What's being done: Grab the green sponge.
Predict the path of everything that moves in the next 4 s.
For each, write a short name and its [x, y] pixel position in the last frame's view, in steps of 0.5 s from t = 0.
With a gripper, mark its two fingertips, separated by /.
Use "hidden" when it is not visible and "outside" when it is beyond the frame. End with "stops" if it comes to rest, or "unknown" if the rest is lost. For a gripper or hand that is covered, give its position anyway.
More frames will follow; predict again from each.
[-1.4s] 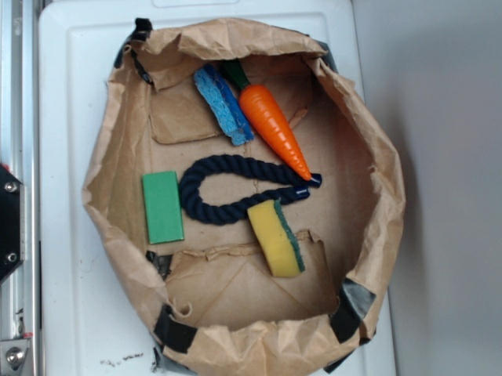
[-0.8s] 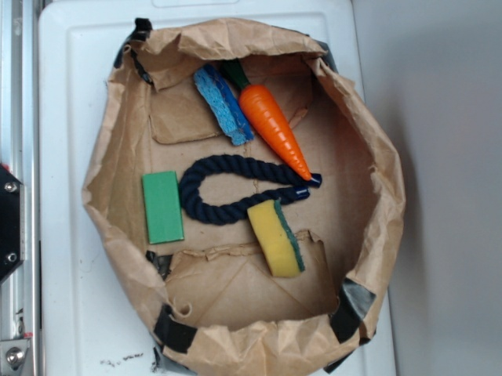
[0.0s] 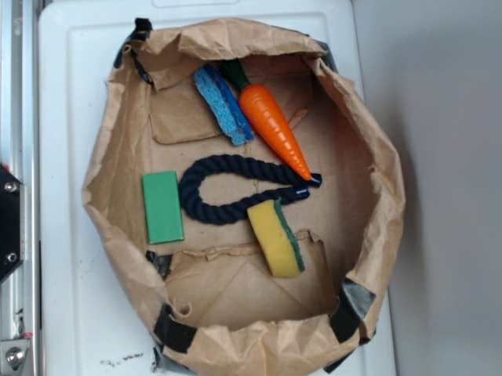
black robot gripper: outside outside outside [276, 263]/[353, 219] [278, 255]/[353, 211] [255, 242]/[322, 206] [245, 240]/[307, 208] [264, 242]/[298, 221] [270, 247]/[301, 228]

